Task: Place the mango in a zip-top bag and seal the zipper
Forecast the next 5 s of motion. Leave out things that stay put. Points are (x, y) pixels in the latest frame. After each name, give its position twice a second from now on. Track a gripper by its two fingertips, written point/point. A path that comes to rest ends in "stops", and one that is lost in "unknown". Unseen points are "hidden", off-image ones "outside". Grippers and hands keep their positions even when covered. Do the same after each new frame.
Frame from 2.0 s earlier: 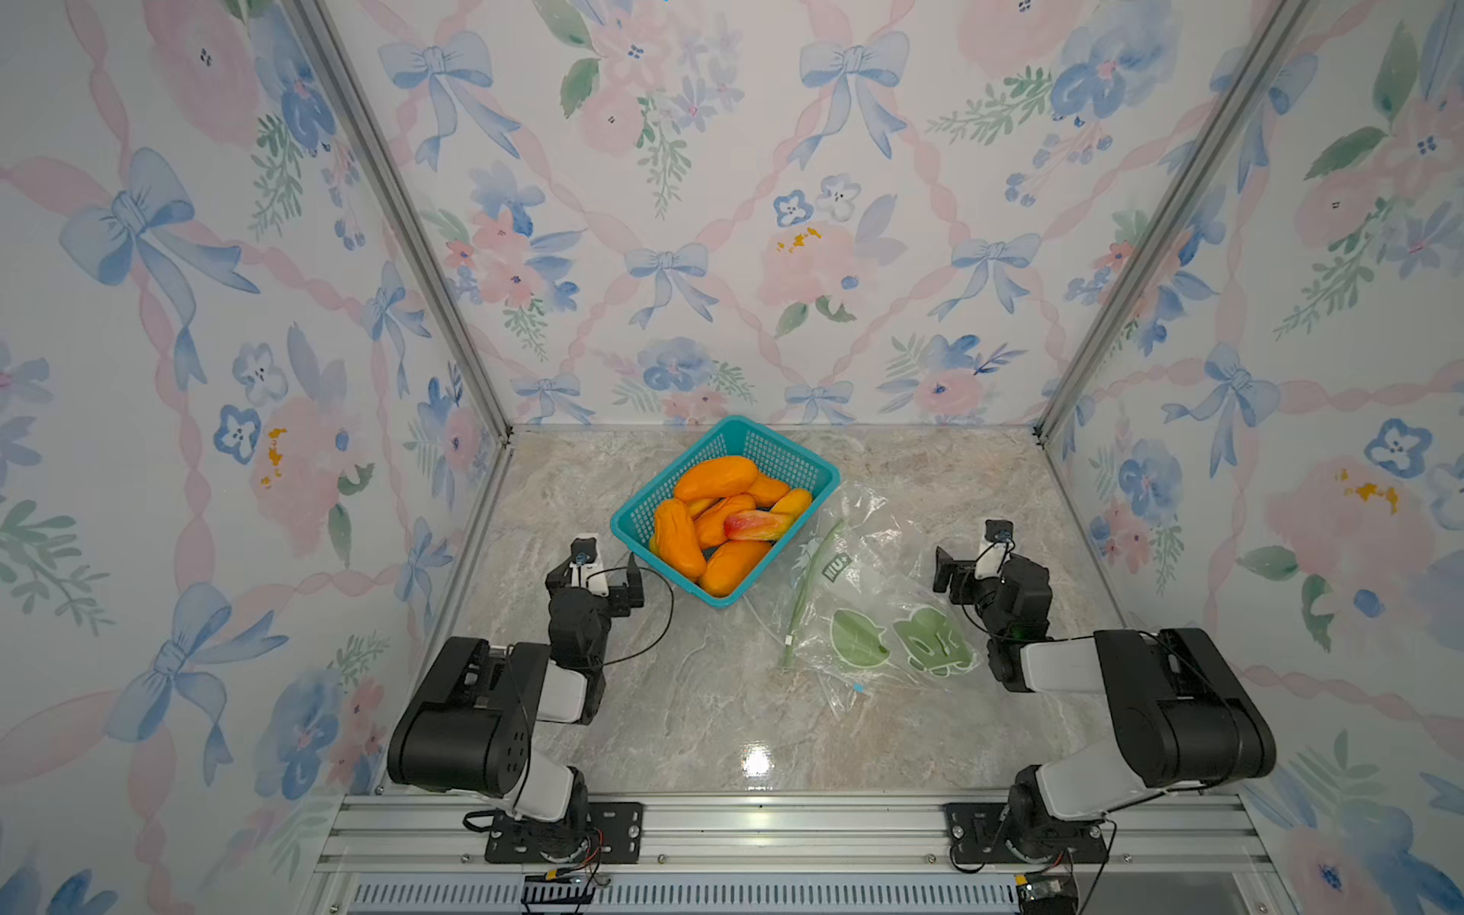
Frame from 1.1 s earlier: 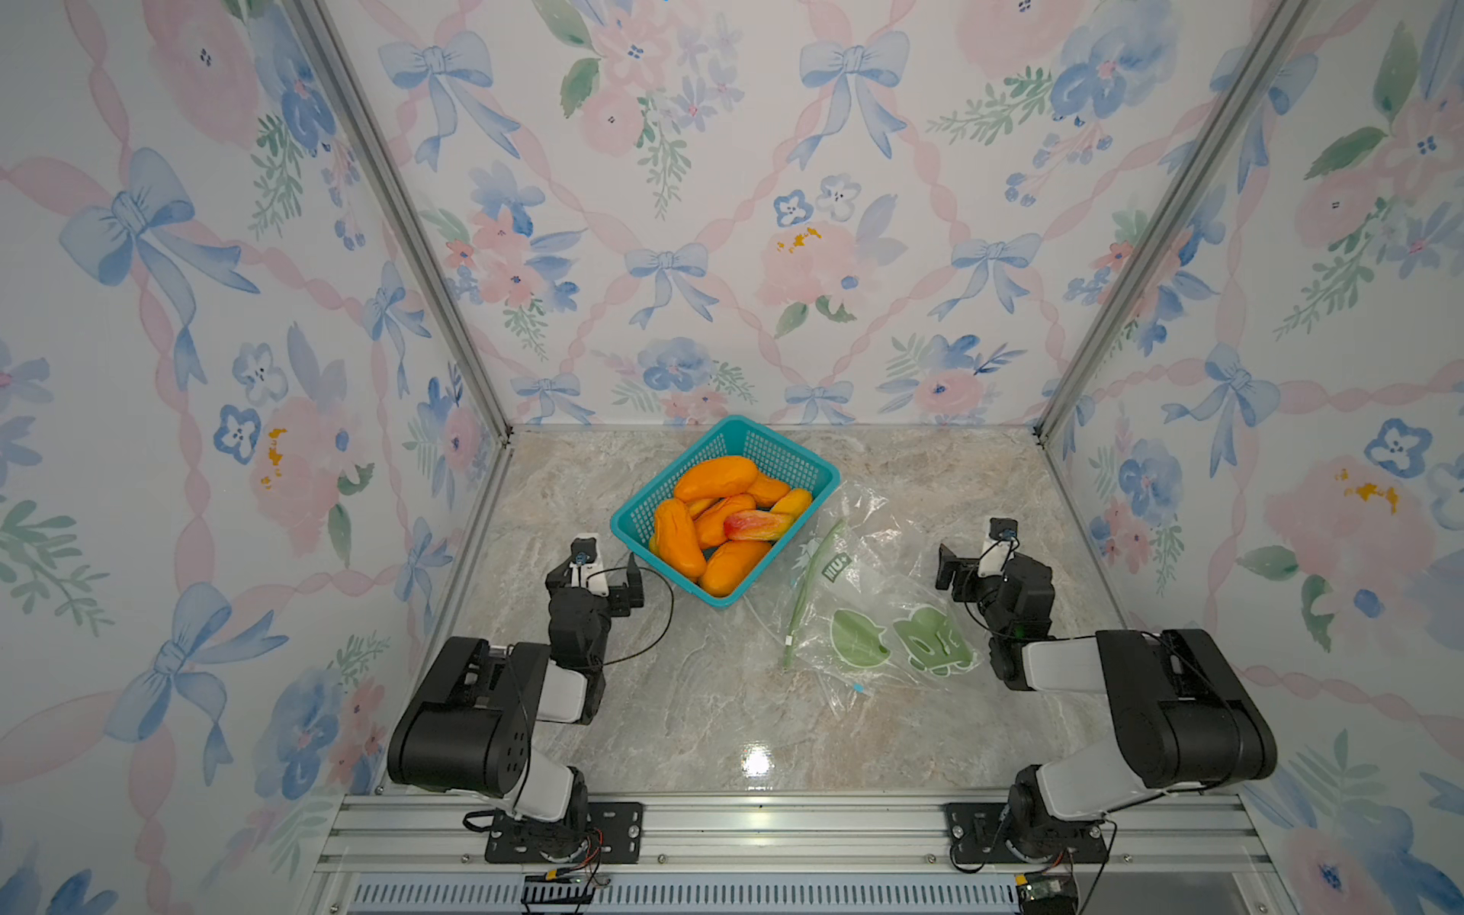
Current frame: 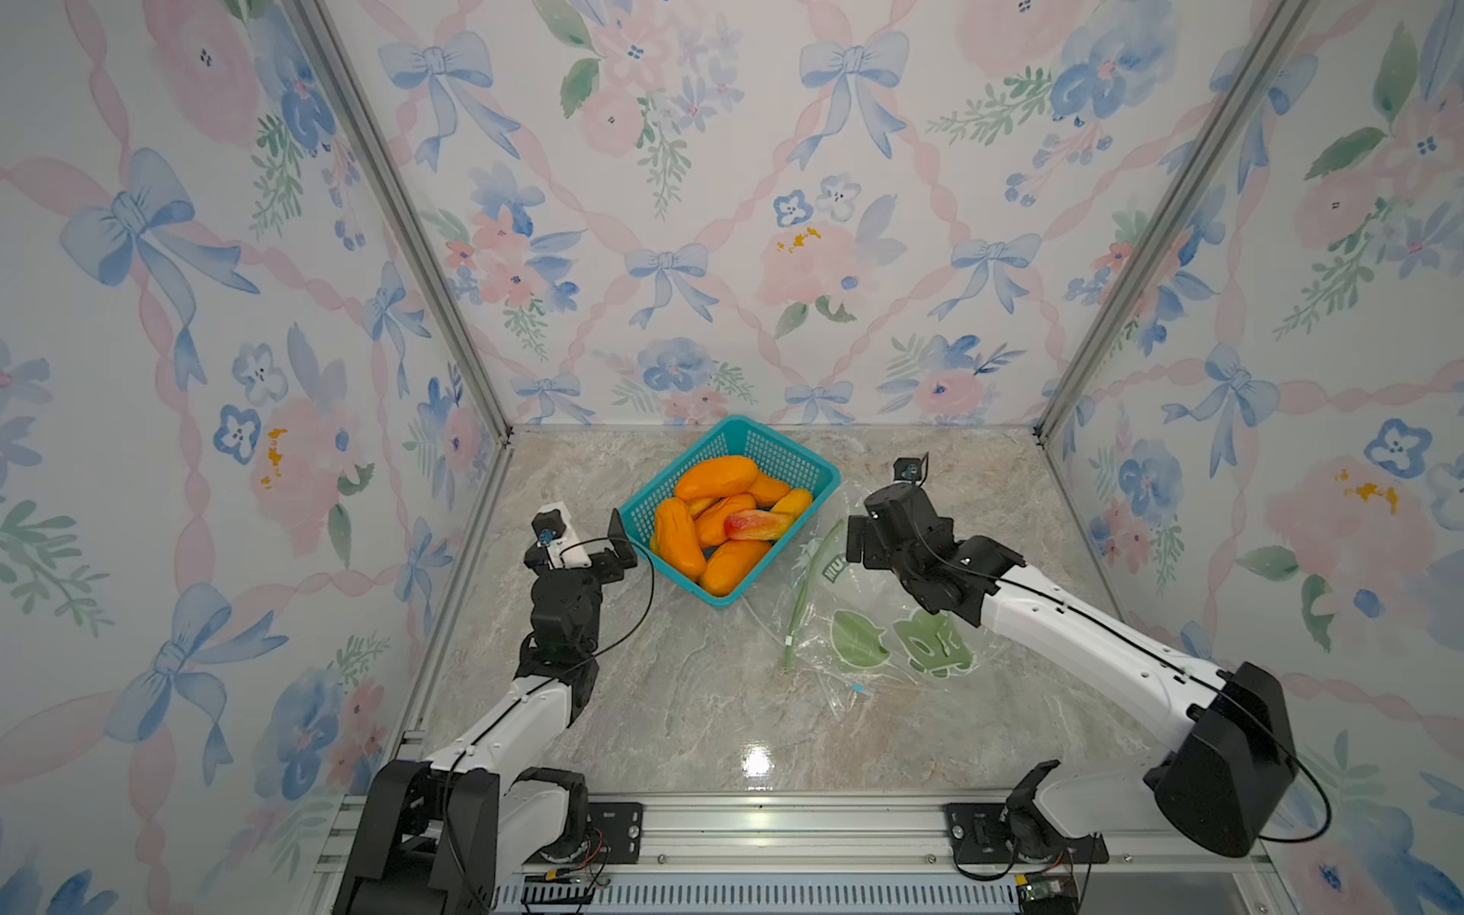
clear zip-top bag with green print: (883, 608) (883, 608) (878, 606) (888, 577) (896, 557) (901, 545) (913, 524) (921, 506) (915, 500) (904, 502) (901, 505)
robot's left gripper: (558, 524)/(617, 513) (560, 525)/(616, 508) (570, 524)/(624, 507) (602, 510)/(655, 498) (745, 475)/(795, 482) (818, 495)/(851, 503) (838, 467)/(839, 468) (846, 445)/(850, 445) (775, 468)/(816, 465) (694, 465)/(744, 463) (652, 494)/(706, 490)
robot's right gripper: (856, 523)/(917, 524) (793, 570)/(849, 568) (809, 569)/(824, 569) (830, 546)/(831, 546) (861, 508)/(861, 508) (857, 504)/(857, 504) (897, 487)/(897, 487) (919, 447)/(919, 447) (878, 469)/(878, 469) (859, 477)/(859, 477) (857, 478)/(858, 477)

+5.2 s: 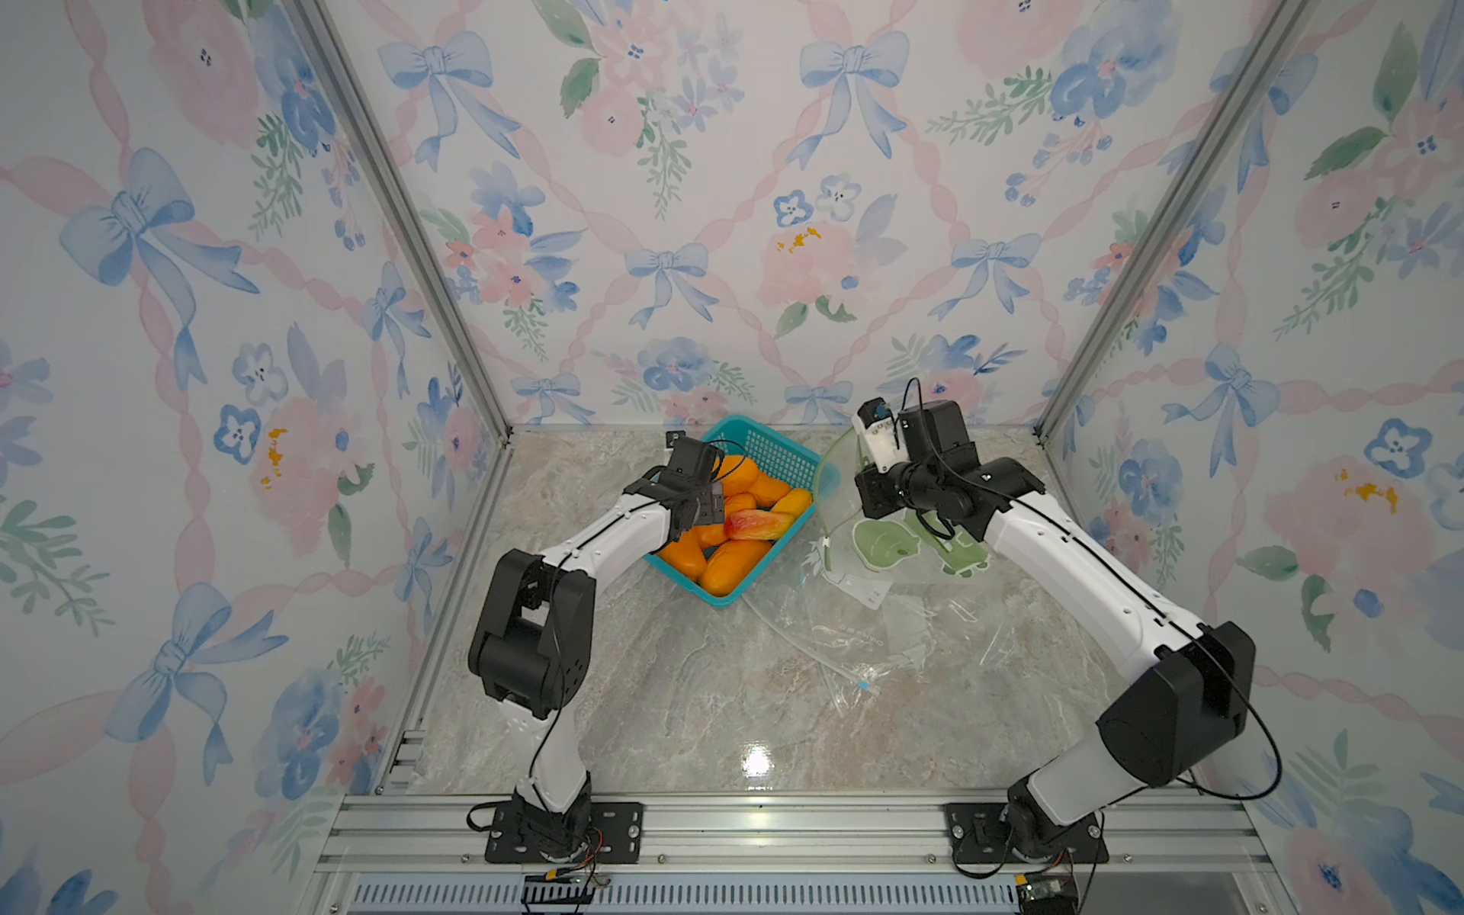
clear zip-top bag with green print: (901, 506) (899, 508) (899, 508) (894, 510) (883, 512) (872, 512) (869, 514) (867, 513) (865, 510) (853, 520) (845, 518)
long orange mango: (677, 538) (677, 538) (679, 538) (684, 474) (773, 441) (801, 439) (802, 444) (803, 448) (801, 449) (791, 457) (780, 483)
robot's left gripper: (654, 505)/(707, 502) (653, 528)/(706, 525) (665, 524)/(695, 522) (679, 465)/(712, 458) (759, 422)/(790, 422) (792, 416)/(821, 424) (788, 422)/(819, 430) (794, 429)/(829, 442) (796, 435)/(819, 443) (783, 444)/(807, 450) (778, 469)/(799, 473)
robot's right gripper: (856, 479)/(856, 478) (854, 481)/(855, 480) (854, 481)/(854, 481) (849, 479)/(849, 479) (837, 476)/(837, 476) (828, 468)/(828, 468) (826, 463)/(826, 463) (829, 460)/(830, 460) (823, 453)/(824, 453) (815, 448)/(815, 448) (805, 459)/(805, 459)

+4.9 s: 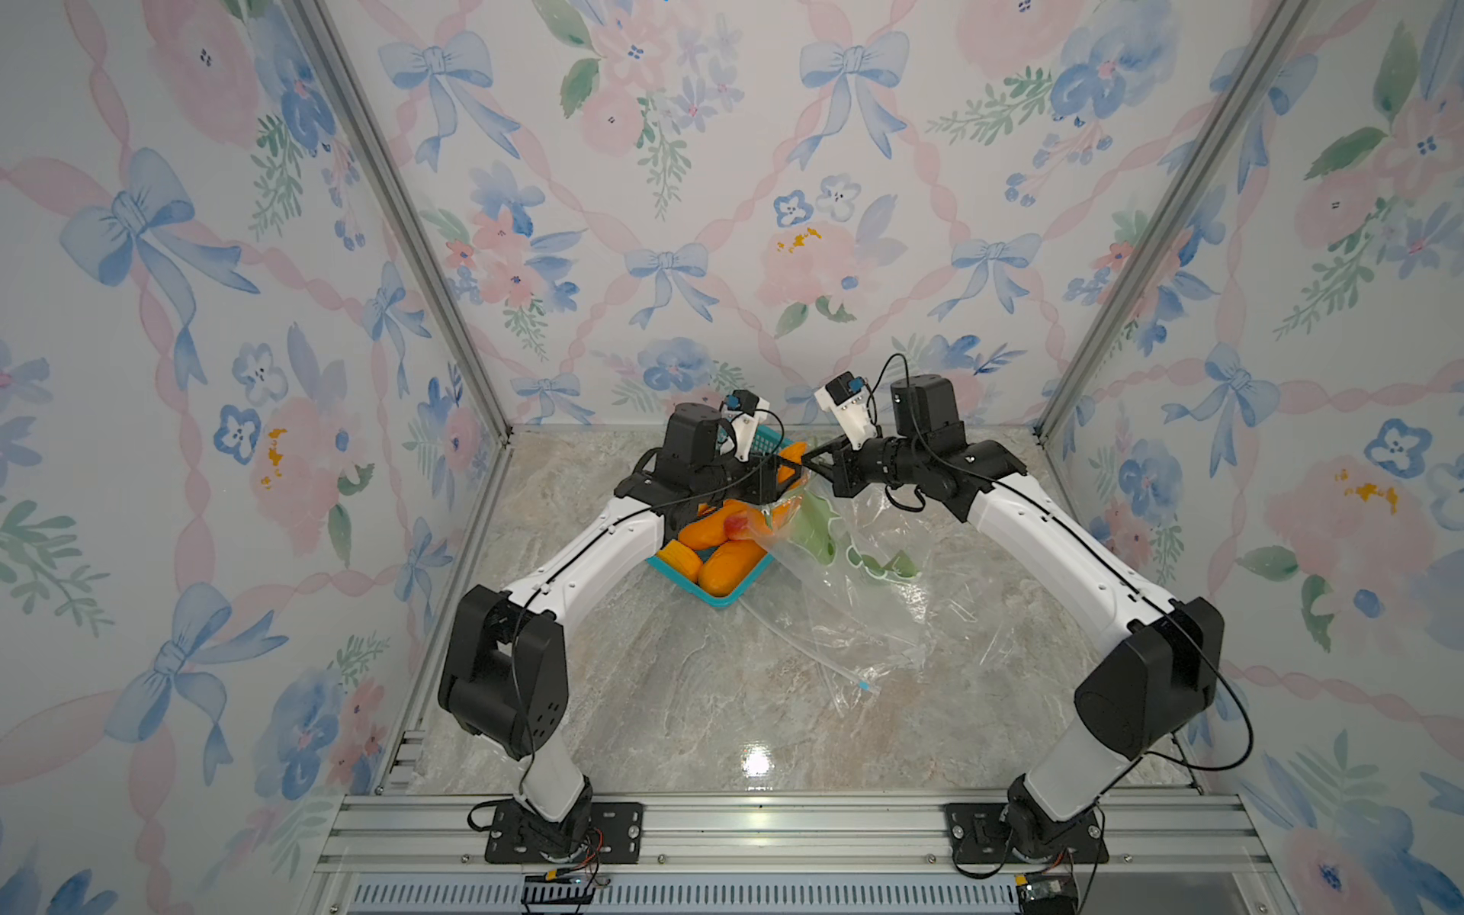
clear zip-top bag with green print: (844, 524) (848, 500) (845, 495) (846, 497) (869, 500) (875, 501) (875, 496) (879, 490) (883, 494) (891, 492) (931, 495)
long orange mango: (780, 480) (780, 490) (777, 486) (787, 495) (844, 509) (861, 529) (863, 522) (869, 513) (872, 522) (880, 522) (930, 539)
robot's left gripper: (779, 467)/(801, 471) (763, 465)/(795, 466) (716, 467)/(753, 464) (746, 491)/(750, 490) (824, 436)/(825, 436) (827, 451)/(829, 451) (829, 452)/(830, 452) (862, 437)/(864, 437) (868, 442)/(869, 441) (868, 445)/(869, 444) (887, 428)/(888, 427)
robot's right gripper: (805, 457)/(805, 457) (801, 469)/(802, 469) (801, 464)/(801, 463) (800, 468)/(800, 467) (865, 487)/(893, 486) (867, 489)/(907, 491) (881, 475)/(888, 475) (979, 427)/(985, 427) (902, 492)/(943, 499) (890, 467)/(921, 473) (997, 454)/(997, 454)

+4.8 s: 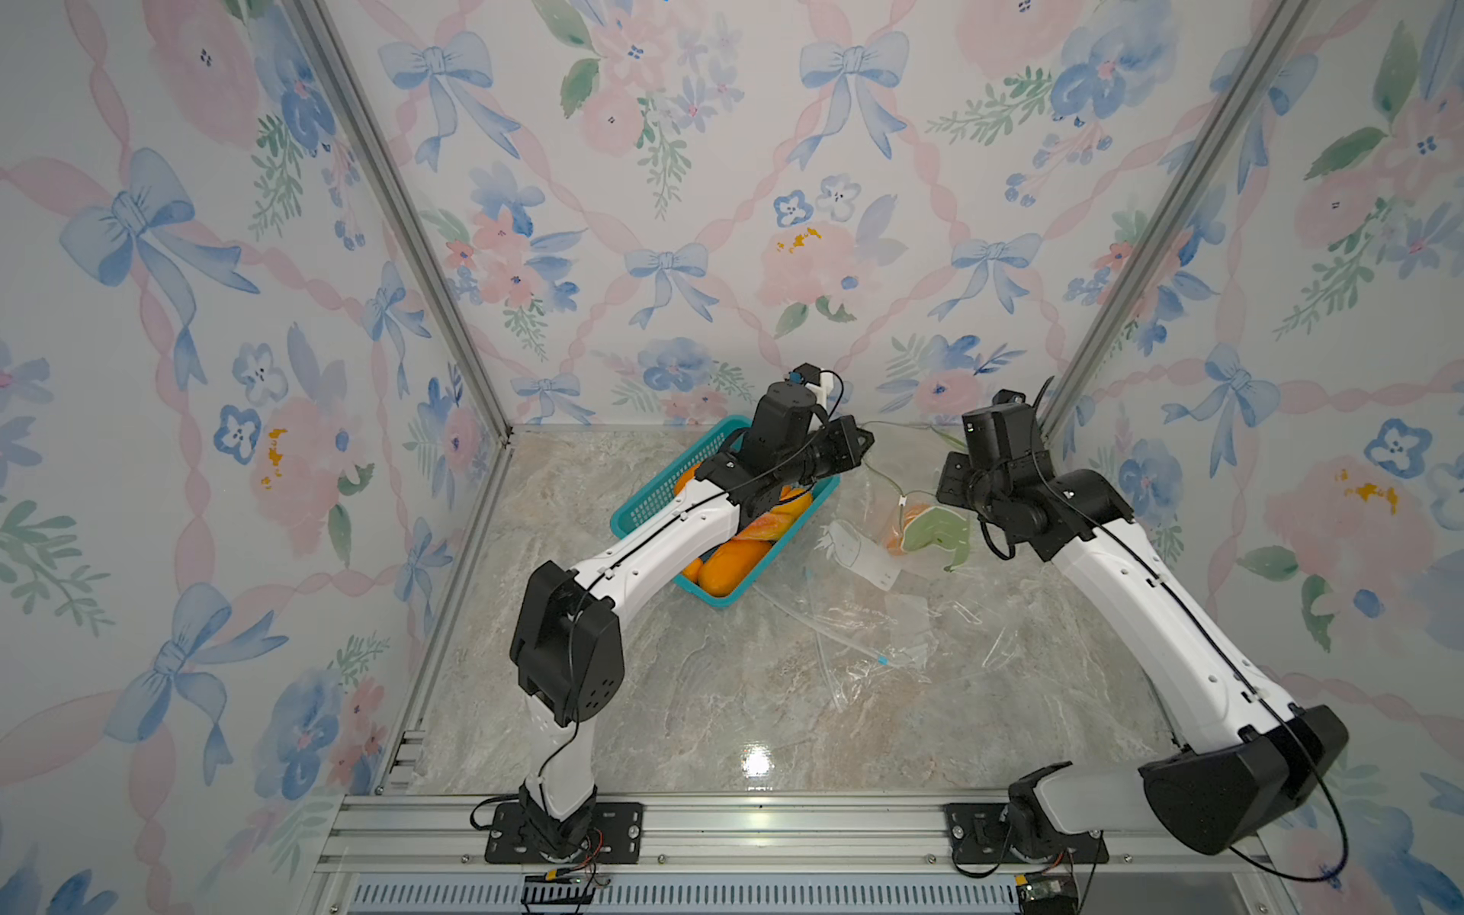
clear zip-top bag with green print: (922, 492) (945, 499) (913, 519) (910, 519) (908, 519) (908, 519) (907, 519) (903, 519) (894, 521) stops
long orange mango: (917, 528) (949, 556) (920, 567) (918, 567) (917, 567) (917, 567) (917, 567) (915, 566) (906, 566) stops
red and yellow mango: (757, 526) (757, 526) (757, 526) (755, 525) (753, 524) (753, 517) (751, 496) (785, 484) (813, 491) (839, 522) (876, 565)
robot's left gripper: (871, 438)/(872, 437) (881, 448)/(882, 448) (789, 468)/(818, 465) (731, 475)/(771, 497) (728, 507)/(763, 531) (730, 510)/(759, 530) (736, 517)/(752, 527) (771, 472)/(788, 479) (807, 495)/(822, 498) (821, 486)/(837, 485) (817, 487)/(847, 482)
robot's right gripper: (965, 471)/(965, 471) (971, 471)/(971, 471) (895, 486)/(896, 486) (887, 483)/(887, 483) (884, 486)/(884, 486) (884, 486)/(884, 485) (883, 485)/(883, 485) (874, 487)/(874, 487) (858, 485)/(858, 485) stops

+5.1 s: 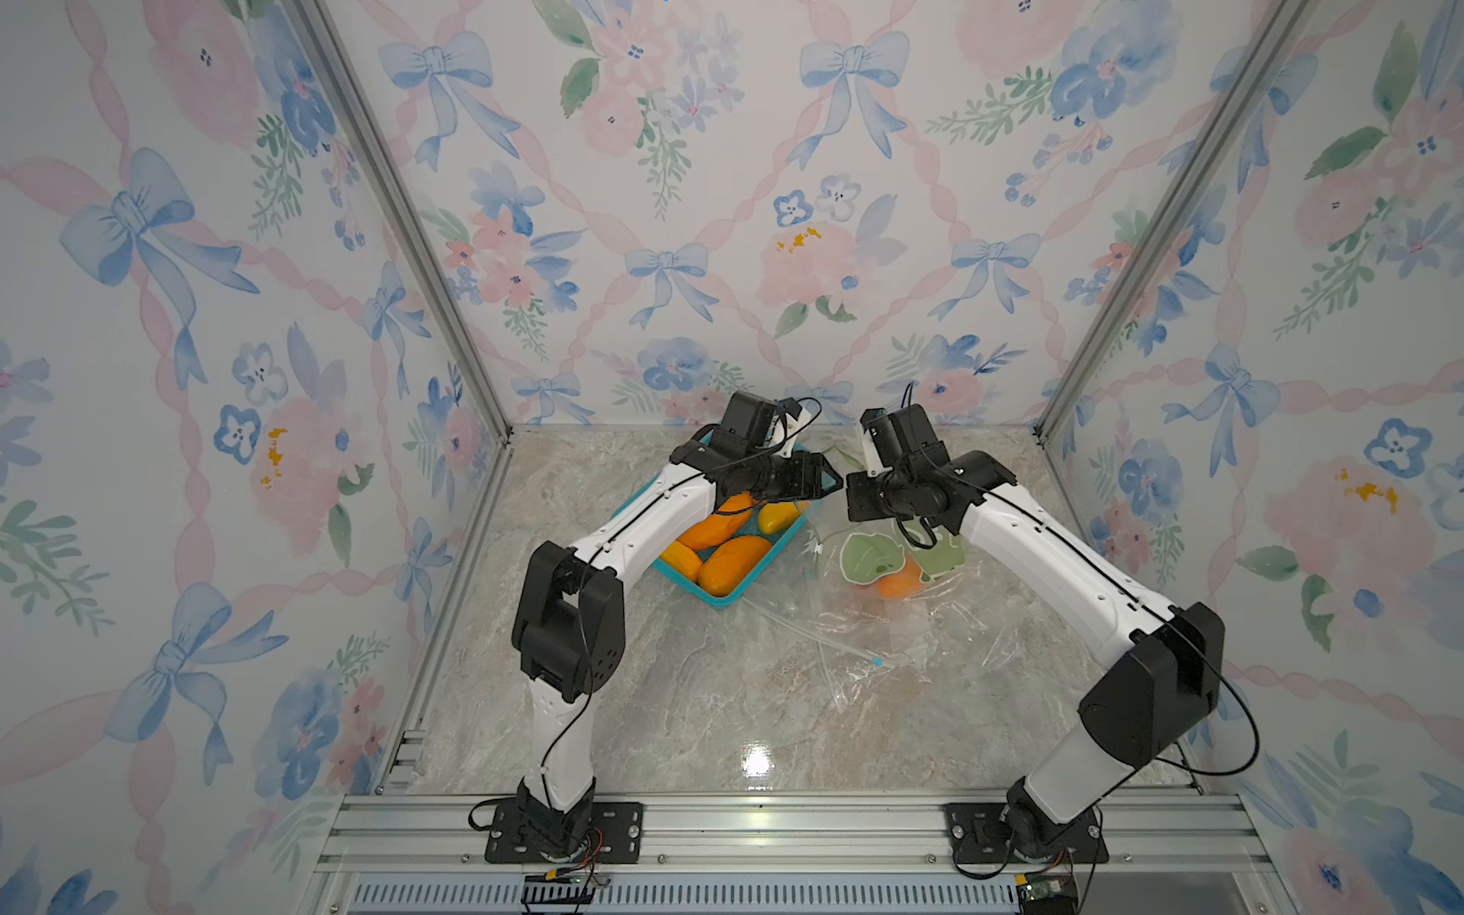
plump orange mango: hidden (716, 483) (716, 483) (716, 483) (720, 473) (720, 447) (742, 431) (770, 452) (803, 467) (823, 475) (836, 496)
robot's left gripper: (812, 486)/(842, 483) (716, 436)/(768, 451) (719, 443)/(759, 475) (715, 457)/(752, 490) (719, 459)/(743, 477) (718, 432)/(748, 445) (726, 409)/(760, 419) (756, 429)/(791, 442) (797, 431)/(827, 446) (818, 443)/(846, 454) (826, 455)/(855, 467)

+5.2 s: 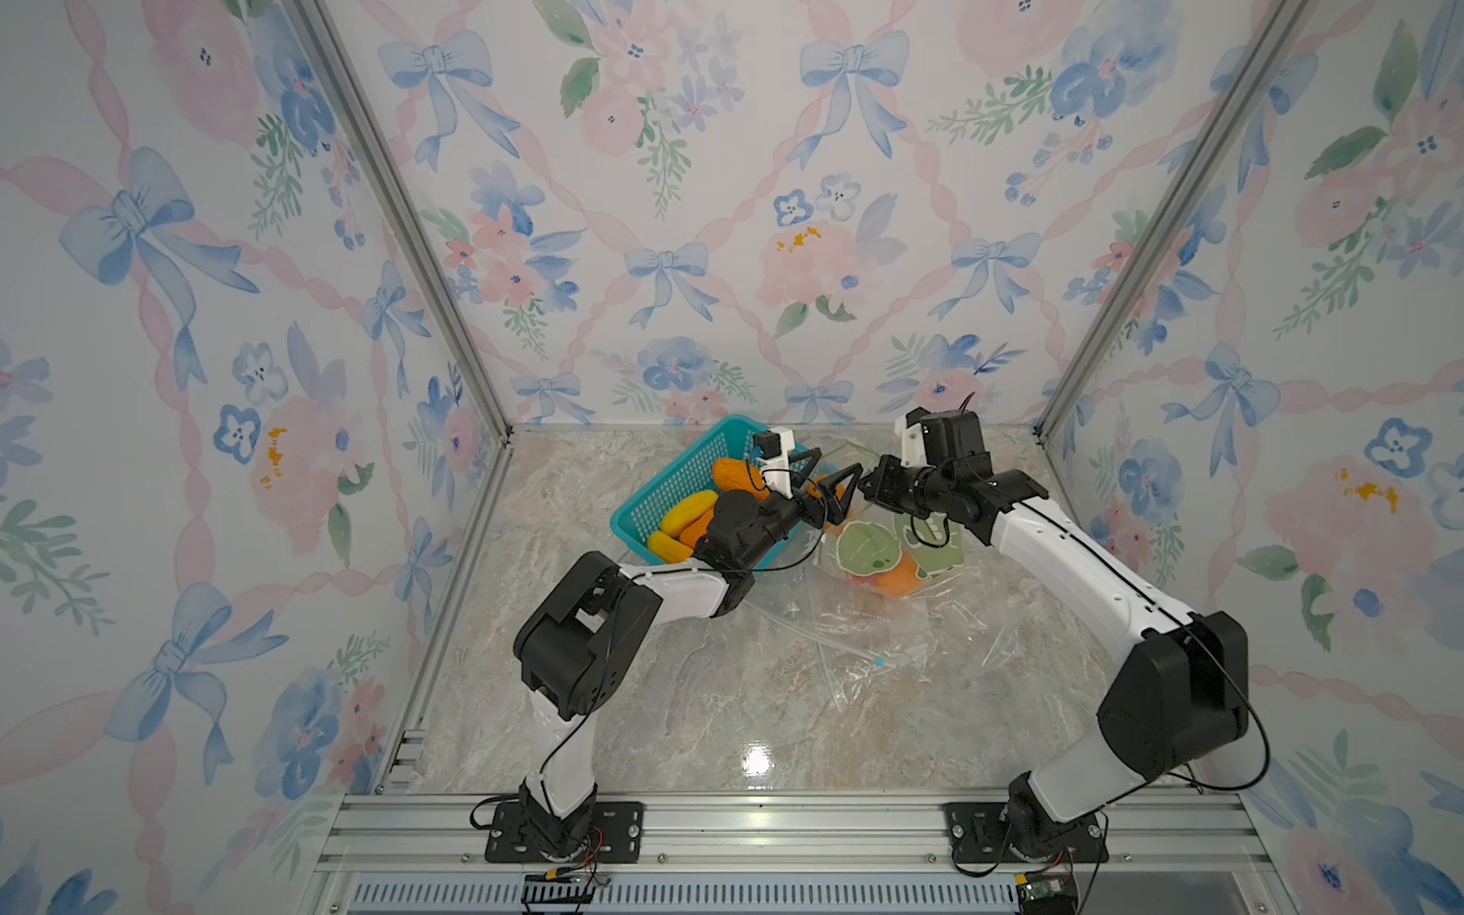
long orange mango: (897, 572) (899, 572) (899, 572) (899, 572) (899, 572) (899, 572) (899, 572) (899, 572) (899, 572) (883, 577) (857, 585)
plump orange mango: (839, 508) (865, 535) (865, 535) (867, 533) (867, 533) (867, 533) (867, 533) (867, 533) (867, 533) (866, 542) (864, 558)
robot's left gripper: (823, 453)/(862, 470) (818, 450)/(861, 463) (793, 429)/(841, 434) (764, 467)/(813, 471) (785, 524)/(831, 536) (799, 538)/(847, 568) (805, 546)/(853, 576) (814, 550)/(850, 571) (824, 541)/(832, 544) (832, 534)/(833, 535) (888, 452)/(889, 453)
robot's right gripper: (861, 480)/(861, 481) (862, 479)/(863, 480) (865, 477)/(865, 477) (869, 476)/(869, 476) (869, 476)/(869, 476) (869, 475)/(869, 475) (869, 475)/(869, 475) (869, 475)/(869, 475) (870, 475)/(870, 475) (878, 474)/(879, 474) (946, 429)/(982, 438)

